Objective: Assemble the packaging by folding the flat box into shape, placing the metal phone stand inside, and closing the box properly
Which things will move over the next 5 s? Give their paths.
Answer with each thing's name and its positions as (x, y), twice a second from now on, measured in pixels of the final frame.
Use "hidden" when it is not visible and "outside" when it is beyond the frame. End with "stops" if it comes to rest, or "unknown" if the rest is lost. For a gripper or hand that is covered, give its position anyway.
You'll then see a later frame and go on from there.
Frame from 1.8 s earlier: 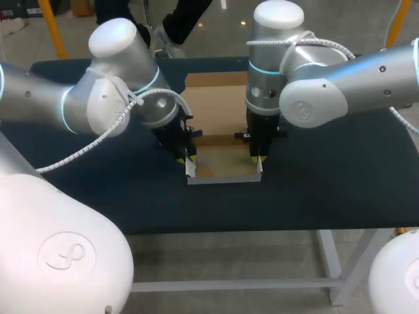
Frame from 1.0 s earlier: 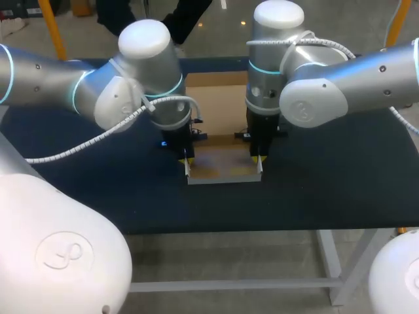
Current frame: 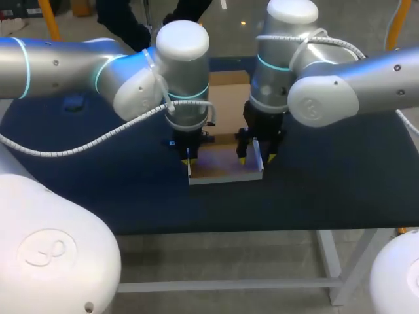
cardboard box: (221, 126) (218, 126) (217, 126) (215, 127) (211, 129) (207, 131) (207, 130) stops
robot's left gripper: (188, 159) (185, 159) (185, 159) (181, 159) (176, 161) (172, 163) (172, 163) (174, 163) (174, 161) (173, 158) (171, 154)
robot's right gripper: (258, 158) (266, 157) (273, 158) (281, 162) (280, 163) (289, 174) (291, 176) (290, 177) (289, 176) (287, 175) (287, 173)

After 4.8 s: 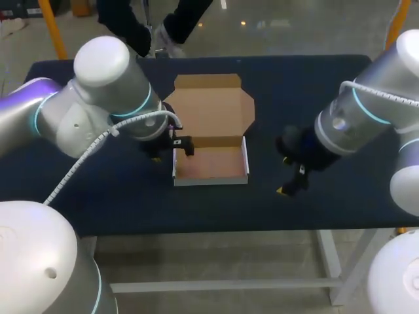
robot's left gripper: (173, 155) (161, 155) (138, 155) (121, 143) (106, 137) (96, 129) (93, 126) (90, 126) (88, 127) (88, 131) (90, 133)
robot's right gripper: (286, 174) (291, 171) (312, 170) (327, 164) (348, 156) (367, 148) (377, 144) stops

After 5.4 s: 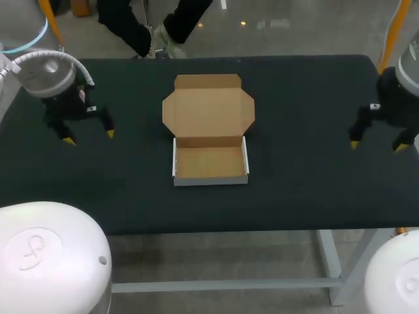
robot's left gripper: (90, 135) (84, 136) (78, 135) (78, 133) (78, 133) (75, 134) (70, 130) (68, 131) (70, 130) (68, 127) (67, 125)

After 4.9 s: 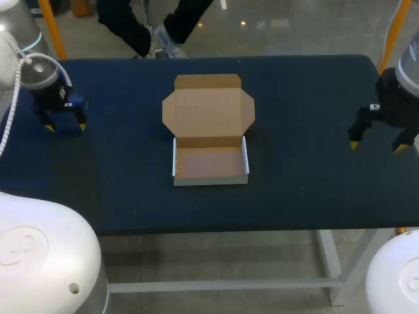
robot's left gripper: (67, 125) (67, 122) (68, 119) (69, 118) (71, 115) (72, 113) (73, 111) (73, 108) (73, 105) stops

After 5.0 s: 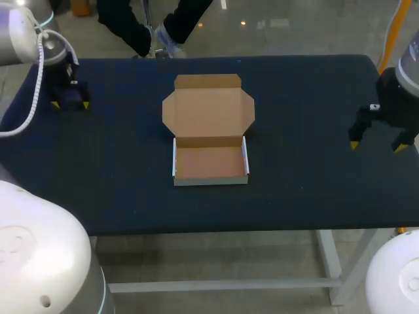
dark metal phone stand: (72, 101) (72, 100) (72, 100) (72, 100) (69, 98) (67, 99) (67, 102) (70, 107) (72, 112) (78, 120) (91, 126)
robot's left gripper: (72, 103) (72, 102) (72, 101) (73, 100) (70, 96) (67, 97) (68, 100) (72, 106) (71, 110) (74, 118) (88, 123)
robot's right gripper: (378, 145) (378, 145) (378, 145) (378, 145) (378, 145) (365, 134) (349, 146) (350, 154) (340, 163) (331, 162) (329, 164)

